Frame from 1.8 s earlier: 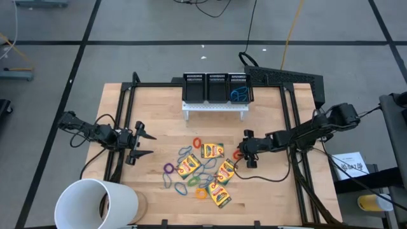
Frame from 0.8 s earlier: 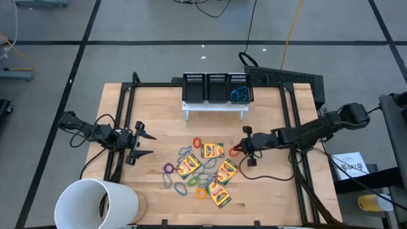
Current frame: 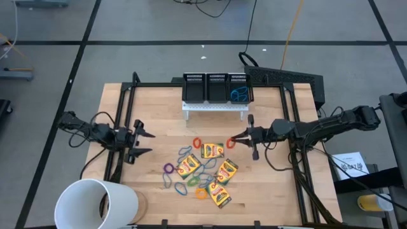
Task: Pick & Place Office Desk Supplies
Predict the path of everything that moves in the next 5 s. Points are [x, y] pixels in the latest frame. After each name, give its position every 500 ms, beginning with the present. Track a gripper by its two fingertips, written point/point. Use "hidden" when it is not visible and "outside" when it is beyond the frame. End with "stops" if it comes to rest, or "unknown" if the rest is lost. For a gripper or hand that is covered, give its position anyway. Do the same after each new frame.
red hair tie: [231, 143] [230, 134] [228, 132] [225, 131] [220, 130] [219, 129] [219, 128] [216, 123] [195, 93] [191, 85] [194, 94]
robot's left gripper: [155, 138]/[152, 150] [154, 129]/[153, 140] [159, 124]/[160, 134] [180, 123]/[183, 133] [207, 122]/[211, 134] [218, 124]/[222, 136] [219, 126]/[221, 132] [216, 121]/[217, 123] [196, 93]/[197, 94] [192, 87]/[193, 88] [192, 87]/[194, 89]
robot's right gripper: [232, 139]/[232, 139] [231, 130]/[231, 130] [229, 129]/[229, 129] [226, 129]/[226, 128] [222, 127]/[222, 126] [222, 126]/[222, 125] [221, 126]/[222, 125] [223, 128]/[223, 123] [234, 127]/[234, 120] stops

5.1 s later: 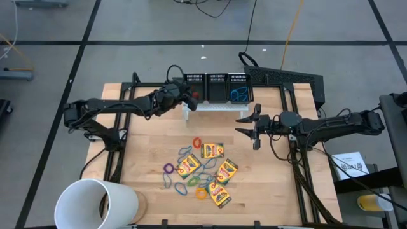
robot's left gripper: [191, 86]/[195, 89] [186, 84]/[194, 92] [175, 99]/[181, 108] [175, 118]/[179, 127] [172, 125]/[175, 134] [169, 129]/[172, 137] [169, 133]/[171, 142] [179, 140]/[181, 148] [179, 142]/[183, 150] [178, 144]/[182, 152] [179, 148]/[179, 148]

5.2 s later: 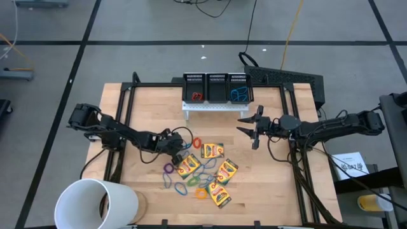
blue rubber band: [185, 147] [184, 141] [196, 137] [207, 131] [210, 134] [211, 134] [211, 132] [216, 125] [225, 110] [235, 95] [239, 90]
robot's left gripper: [180, 147]/[180, 147] [184, 140]/[184, 140] [194, 135]/[194, 135] [205, 129]/[205, 129] [208, 131]/[208, 131] [208, 131]/[208, 131] [208, 129]/[208, 130] [202, 118]/[205, 128] [195, 108]/[200, 117] stops
robot's right gripper: [236, 126]/[237, 120] [236, 126]/[237, 120] [232, 131]/[233, 126] [221, 136]/[221, 127] [212, 139]/[212, 129] [211, 137]/[211, 132] [211, 135]/[211, 134] [214, 132]/[214, 132] [228, 105]/[228, 105] [240, 91]/[240, 91] [238, 93]/[241, 89]

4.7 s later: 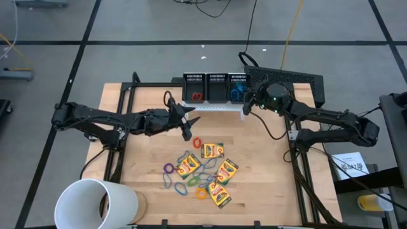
red hair tie: [197, 142] [197, 142] [197, 142] [197, 142] [197, 142] [197, 142] [198, 142] [196, 140] [194, 137] [193, 111] [192, 89]
robot's left gripper: [195, 108]/[200, 117] [196, 109]/[200, 118] [196, 127]/[198, 137] [189, 132]/[192, 141] [194, 134]/[198, 141] [192, 137]/[196, 144] [193, 142]/[194, 143] [194, 141]/[194, 141] [196, 133]/[197, 133] [194, 106]/[194, 106] [191, 82]/[192, 83]
robot's right gripper: [239, 91]/[240, 90] [236, 94]/[240, 89] [232, 113]/[233, 105] [232, 119]/[232, 111] stops

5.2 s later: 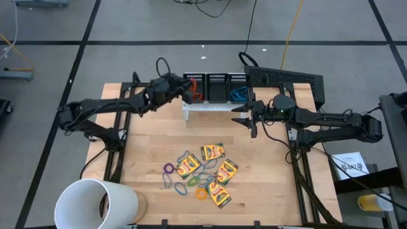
red hair tie: [193, 86] [193, 90] [194, 94] stops
yellow crayon box: [213, 151] [213, 151] [213, 151] [213, 151] [213, 151] [213, 151] [213, 151] [212, 152] [203, 149] [202, 146] [205, 144]
robot's left gripper: [191, 80]/[192, 81] [191, 83]/[196, 87] [200, 125]/[201, 133] [197, 150]/[199, 155] [196, 153]/[201, 155] [201, 150]/[206, 152] [199, 149]/[204, 151] [199, 150]/[199, 151] [201, 149]/[201, 150] [198, 140]/[198, 140] [199, 138]/[199, 138]
robot's right gripper: [232, 118]/[232, 111] [232, 119]/[232, 111] [232, 119]/[232, 111] [232, 119]/[232, 111] [232, 119]/[232, 111] [232, 120]/[231, 112] [232, 120]/[231, 112] [232, 120]/[231, 112] [232, 121]/[231, 114] [226, 135]/[225, 127] [217, 140]/[216, 132]

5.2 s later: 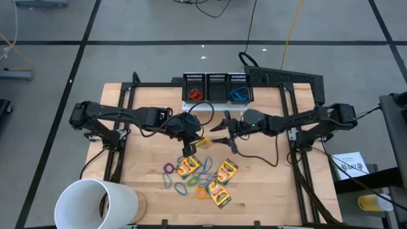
yellow crayon box: [203, 142] [204, 142] [205, 142] [205, 141] [206, 137] [206, 114] [210, 103] [215, 96] [218, 92] stops
robot's left gripper: [199, 138]/[199, 138] [199, 138]/[199, 138] [200, 138]/[200, 138] [202, 137]/[202, 137] [204, 129]/[204, 129] [201, 122]/[201, 123] [201, 118]/[201, 119] stops
robot's right gripper: [211, 140]/[210, 131] [207, 145]/[204, 136] [206, 143]/[205, 138] [206, 141]/[205, 140] [207, 140]/[206, 139] [209, 114]/[209, 113] [218, 80]/[218, 79] [220, 82]/[220, 81] [220, 88]/[220, 87] [219, 90]/[220, 89] [219, 92]/[219, 89]

